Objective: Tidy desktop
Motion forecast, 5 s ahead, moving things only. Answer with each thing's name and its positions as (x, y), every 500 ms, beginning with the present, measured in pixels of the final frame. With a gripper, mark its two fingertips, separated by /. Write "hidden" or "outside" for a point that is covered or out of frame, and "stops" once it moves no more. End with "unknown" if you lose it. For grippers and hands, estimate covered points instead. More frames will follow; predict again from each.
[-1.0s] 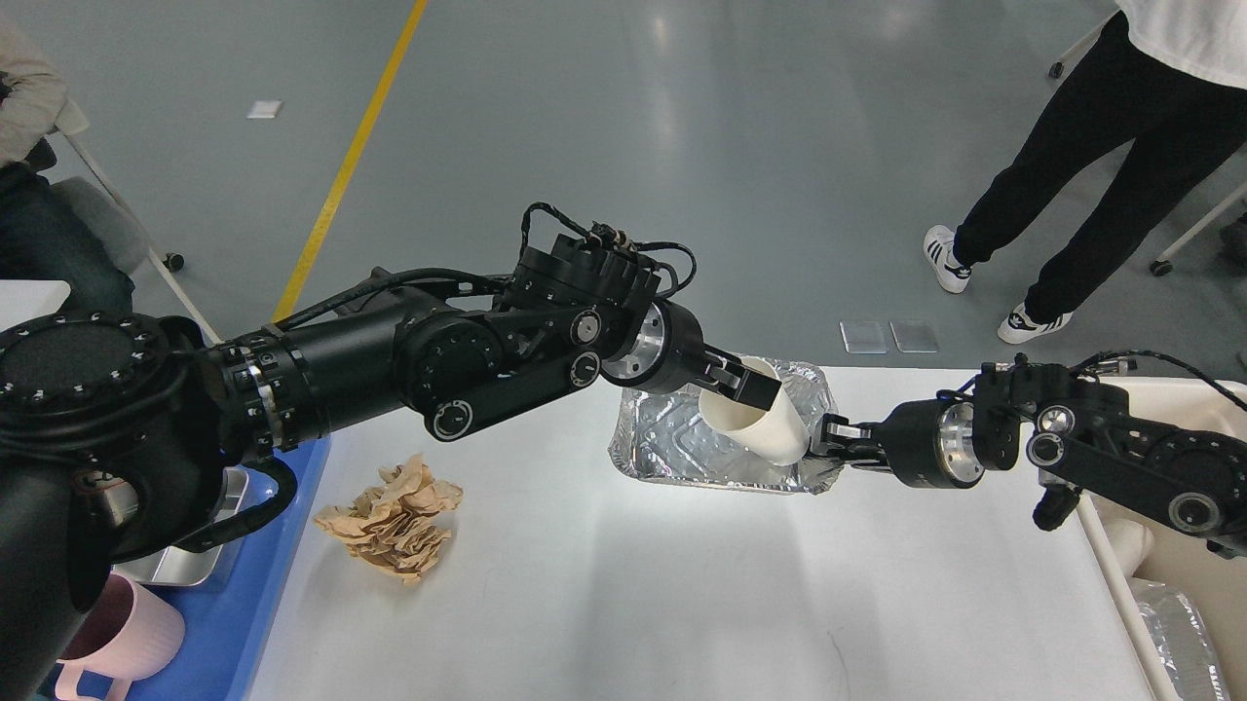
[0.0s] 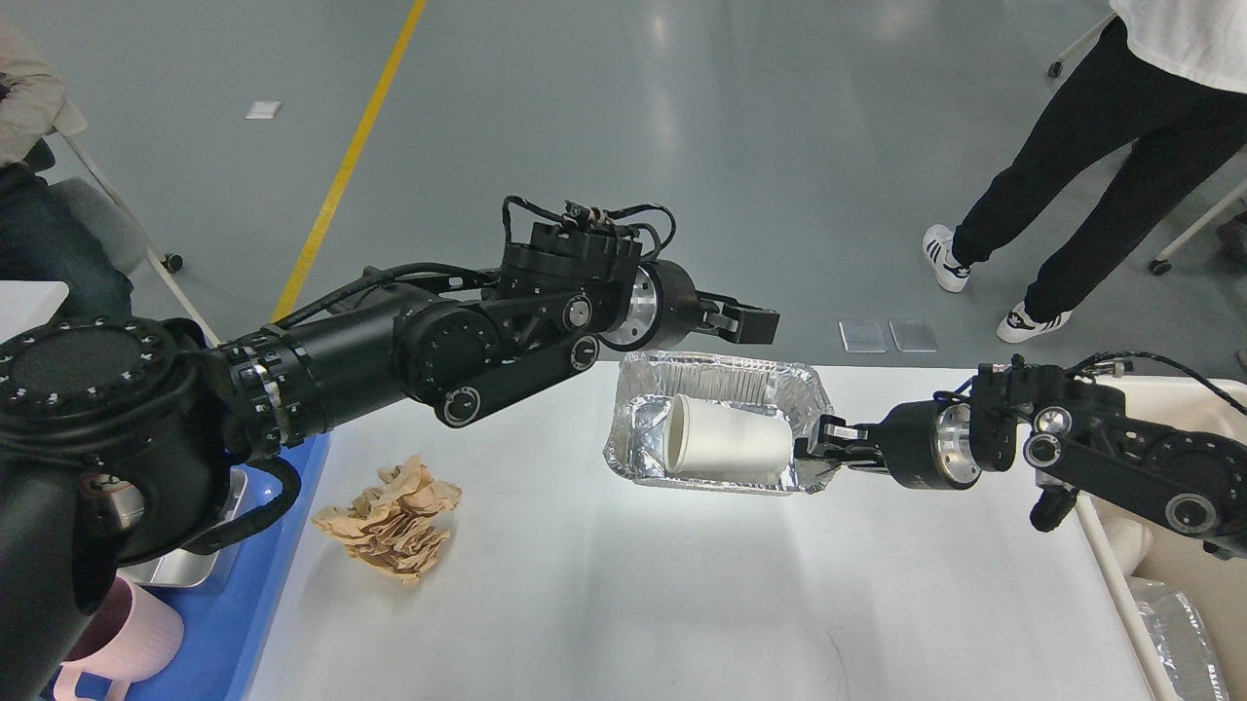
crumpled brown paper: (394, 520) (394, 520) (394, 520) (394, 520) (394, 520) (394, 523) (388, 532) (376, 528) (365, 398) (423, 224) (520, 199)
robot's left gripper: (777, 314)/(703, 293) (508, 226)/(435, 216) (235, 315)/(152, 319) (278, 453)/(211, 456) (280, 462)/(209, 471) (410, 487)/(347, 487) (405, 531)/(351, 525) (370, 534)/(370, 534) (365, 438)/(365, 438) (390, 159)/(390, 159) (606, 250)/(605, 250)

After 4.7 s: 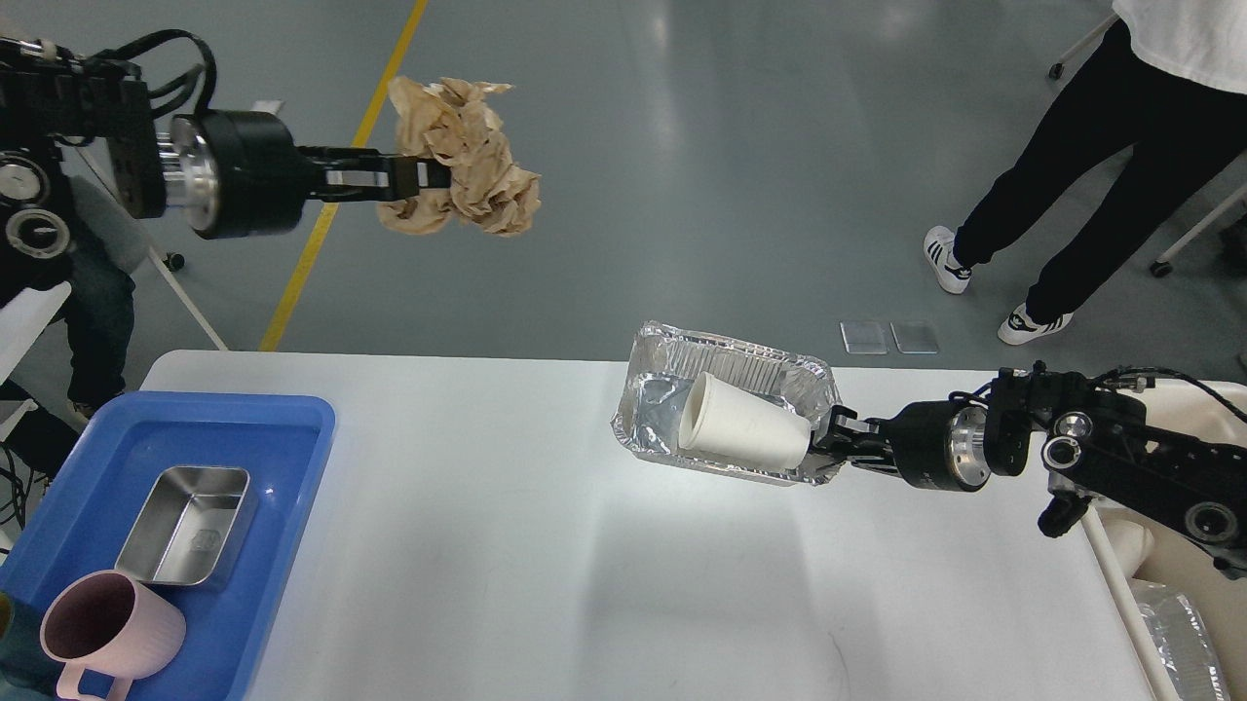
white paper cup: (744, 425) (744, 428) (744, 431) (743, 438) (742, 439) (747, 440) (757, 439) (813, 416) (955, 405) (1076, 472) (1159, 561)
aluminium foil tray: (729, 403) (729, 406) (730, 409) (727, 415) (726, 415) (733, 412) (745, 408) (807, 390) (948, 384) (1087, 467) (1146, 594)
crumpled brown paper: (460, 162) (556, 222) (653, 283) (731, 337) (762, 353) (788, 365) (804, 370) (876, 359) (1036, 375) (1154, 468) (1202, 625)
robot's left gripper: (457, 160)/(457, 160) (655, 273)/(653, 273) (691, 306)/(688, 305) (712, 328)/(708, 326) (775, 355)/(705, 334) (783, 322)/(712, 316) (556, 98)/(527, 163) (286, 115)/(356, 188) (279, 204)/(357, 259) (284, 226)/(360, 280) (279, 231)/(355, 285)
robot's right gripper: (794, 436)/(794, 436) (792, 436)/(792, 436) (797, 424)/(797, 424) (794, 427)/(794, 427) (795, 428)/(795, 428) (800, 429)/(800, 429) (812, 430)/(812, 430) (864, 422)/(864, 422) (1008, 440)/(1008, 440) (1213, 476)/(1229, 557) (1175, 428)/(1171, 504)

